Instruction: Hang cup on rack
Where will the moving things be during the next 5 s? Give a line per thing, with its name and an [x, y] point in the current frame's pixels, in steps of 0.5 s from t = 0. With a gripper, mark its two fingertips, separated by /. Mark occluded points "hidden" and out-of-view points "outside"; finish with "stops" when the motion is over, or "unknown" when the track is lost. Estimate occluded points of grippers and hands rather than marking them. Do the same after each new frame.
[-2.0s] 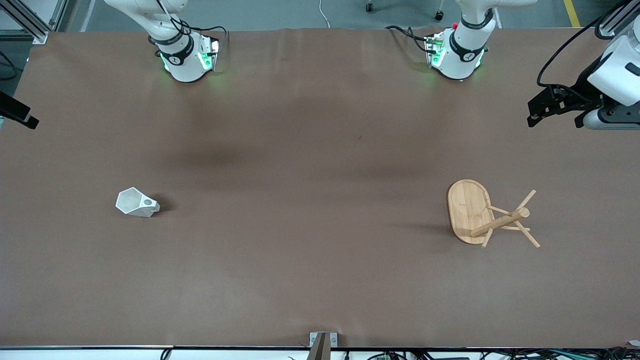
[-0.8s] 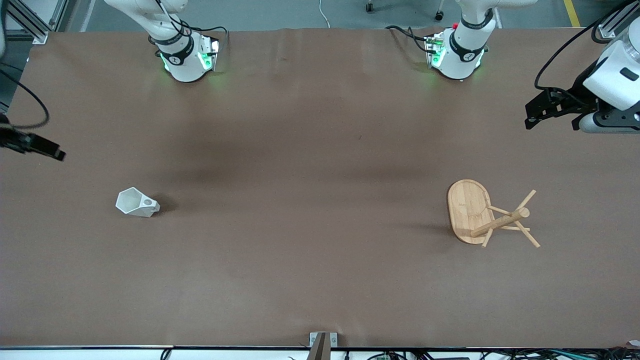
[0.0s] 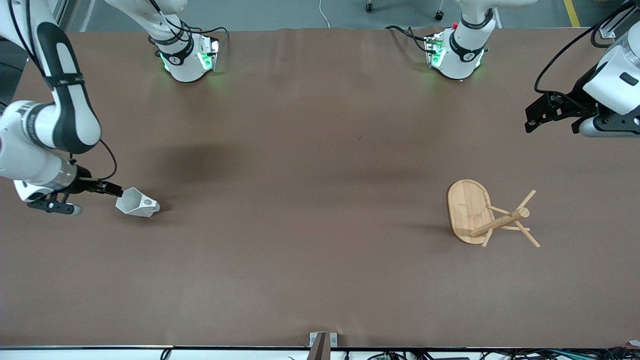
white faceted cup: [136, 202] [136, 202] [138, 199] [139, 195] [141, 195] [190, 198] [244, 179] [298, 160] [337, 142] [350, 127] [360, 119]
robot's left gripper: [529, 129]/[571, 130] [529, 129]/[572, 130] [529, 129]/[572, 130] [529, 129]/[572, 130] [532, 129]/[576, 129] [527, 140]/[570, 142] [510, 127]/[552, 144] [439, 91]/[468, 121] [403, 62]/[419, 98] [388, 78]/[401, 114] [381, 79]/[393, 115]
robot's right gripper: [94, 190]/[121, 195] [114, 193]/[137, 197] [125, 196]/[130, 197] [126, 197]/[128, 197] [131, 193]/[132, 193] [185, 190]/[185, 191] [255, 167]/[255, 168] [313, 139]/[314, 140] [339, 128]/[339, 129] [351, 113]/[351, 114] [359, 106]/[360, 107]

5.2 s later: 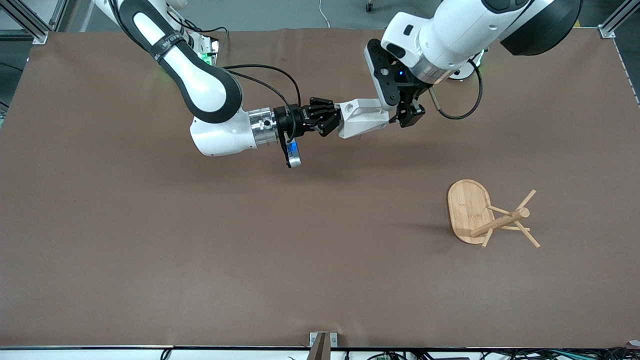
white faceted cup: [363, 117] [362, 115] [362, 112] [364, 113] [376, 124] [409, 152] [445, 191] [459, 215] [468, 223] [475, 220] [479, 213]
robot's left gripper: [381, 84]/[393, 119] [375, 92]/[386, 127] [374, 94]/[384, 124] [375, 99]/[384, 124] [383, 106]/[394, 130] [418, 128]/[435, 148] [440, 172]/[462, 181] [447, 201]/[468, 202] [447, 206]/[468, 205] [454, 207]/[475, 205] [462, 192]/[483, 192]
robot's right gripper: [360, 105]/[361, 106] [364, 100]/[365, 101] [363, 100]/[364, 100] [364, 100]/[364, 101] [335, 115]/[342, 131] [245, 152]/[261, 171] [122, 169]/[144, 189] [35, 126]/[66, 135] [5, 105]/[42, 112] [1, 108]/[42, 115] outside/[38, 116]

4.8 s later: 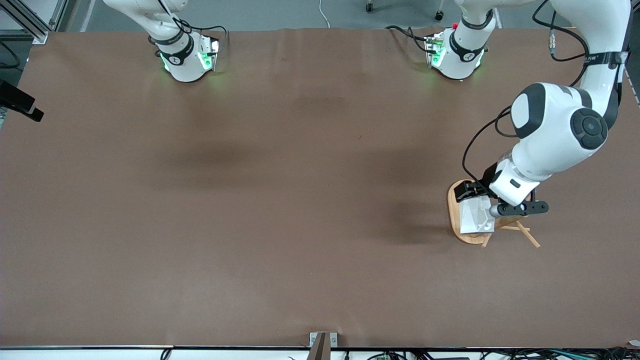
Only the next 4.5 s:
white faceted cup: [477, 215] [483, 209] [486, 207] [489, 213] [491, 224] stops
robot's left gripper: [458, 199]/[479, 198] [468, 190]/[489, 189] [473, 189]/[492, 190] [476, 178]/[498, 179] [480, 159]/[507, 160] [508, 163]/[541, 165] [512, 152]/[551, 150] [530, 102]/[575, 100] [529, 114]/[573, 114] [527, 116]/[570, 116]

